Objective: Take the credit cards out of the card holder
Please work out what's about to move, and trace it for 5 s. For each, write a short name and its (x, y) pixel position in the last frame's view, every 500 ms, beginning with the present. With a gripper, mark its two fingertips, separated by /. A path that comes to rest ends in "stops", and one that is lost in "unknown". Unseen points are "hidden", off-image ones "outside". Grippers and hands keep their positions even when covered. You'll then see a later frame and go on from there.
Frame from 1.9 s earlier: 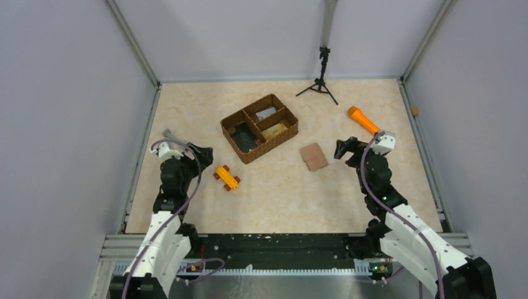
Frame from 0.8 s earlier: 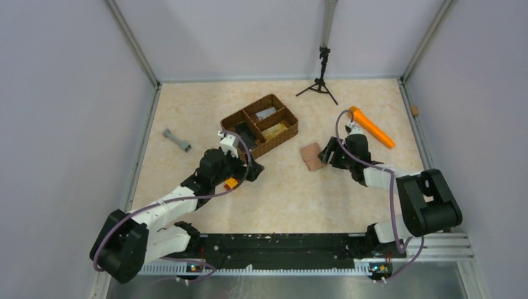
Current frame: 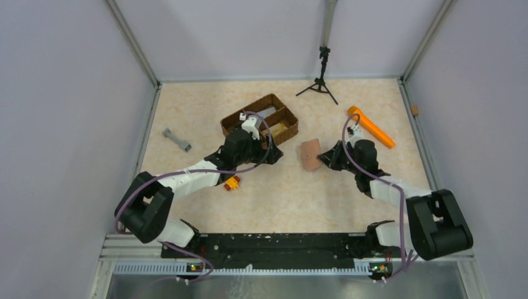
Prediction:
brown card holder: (311, 154) (304, 154) (298, 158) stops
robot's left gripper: (266, 152)/(283, 154) (279, 158)/(294, 161) (284, 162)/(294, 165) (285, 163)/(297, 167) (287, 163)/(292, 164) (279, 162)/(279, 162) (281, 161)/(292, 164) (283, 161)/(294, 164) (289, 163)/(289, 163) (279, 163)/(279, 163) (275, 162)/(287, 163)
robot's right gripper: (319, 156)/(319, 156) (311, 155)/(311, 155) (305, 160)/(305, 160) (299, 161)/(299, 161) (299, 161)/(299, 161) (302, 161)/(302, 161) (301, 161)/(301, 161) (296, 163)/(296, 163) (298, 162)/(298, 162) (302, 160)/(302, 160) (305, 156)/(305, 156)

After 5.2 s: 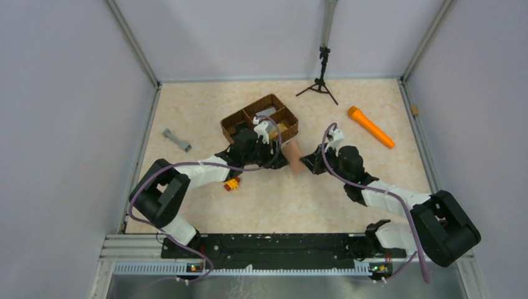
brown card holder: (294, 157) (291, 156) (290, 157) (287, 161) (281, 163) (278, 171) (273, 179) (269, 185) stops
robot's left gripper: (278, 160)/(289, 162) (277, 159)/(282, 159) (281, 161)/(281, 161) (283, 164)/(283, 164) (280, 161)/(280, 161) (264, 185)/(264, 185) (241, 191)/(241, 191) (242, 192)/(242, 192) (250, 192)/(250, 192) (250, 193)/(250, 193) (254, 193)/(254, 193)
robot's right gripper: (301, 158)/(301, 158) (299, 158)/(299, 158) (299, 158)/(299, 158) (299, 159)/(313, 157) (295, 160)/(309, 156) (295, 163)/(305, 160) (289, 169)/(295, 167) (283, 178)/(293, 176) (282, 180)/(290, 181) (281, 184)/(283, 185) (279, 183)/(281, 183)

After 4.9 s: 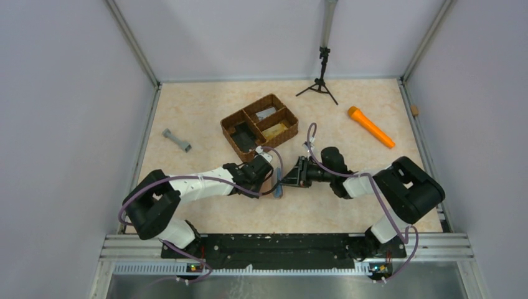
brown card holder: (269, 185) (271, 185) (271, 185) (274, 185) (272, 186) (273, 186) (275, 185) (279, 181) stops
robot's left gripper: (253, 193)/(253, 193) (255, 192)/(255, 192) (255, 193)/(255, 193) (253, 192)/(256, 193) (248, 195)/(256, 195) (254, 198)/(261, 198) (257, 198)/(263, 198) (250, 190)/(266, 189) (255, 181)/(268, 182) (257, 183)/(263, 182) (261, 182)/(263, 182)
robot's right gripper: (279, 182)/(281, 183) (281, 185)/(285, 185) (280, 185)/(283, 185) (284, 184)/(285, 184) (285, 185)/(286, 185) (280, 189)/(289, 189) (283, 189)/(283, 189) (290, 180)/(291, 180) stops

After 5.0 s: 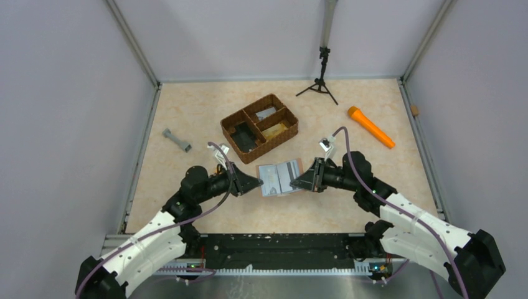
robot's left gripper: (262, 181)/(263, 181) (261, 181)/(261, 181) (253, 181)/(258, 181) (275, 186)/(279, 187) (281, 180)/(284, 181) (282, 179)/(282, 179) stops

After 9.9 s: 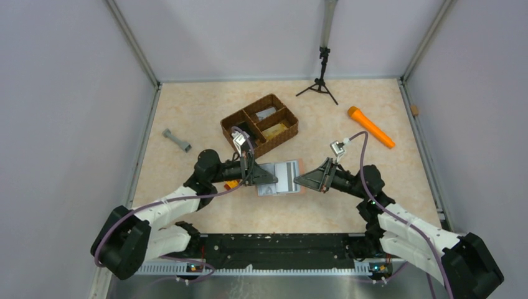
brown card holder: (280, 178) (280, 177) (280, 176) (286, 171) (292, 164) (290, 167) (288, 171) (288, 172) (286, 173) stops
robot's left gripper: (277, 179)/(277, 179) (275, 179)/(275, 179) (271, 179)/(271, 179) (270, 177)/(270, 177) (265, 168)/(268, 169) (266, 171)/(269, 172) (268, 172)/(271, 172) (277, 177)/(281, 177) (285, 176)/(286, 175) (284, 176)/(284, 176) (281, 178)/(281, 178)
robot's right gripper: (295, 179)/(295, 179) (295, 178)/(295, 178) (296, 178)/(296, 178) (296, 177)/(296, 177) (307, 169)/(307, 169) (303, 173)/(303, 173) (303, 173)/(303, 173) (301, 174)/(301, 174) stops

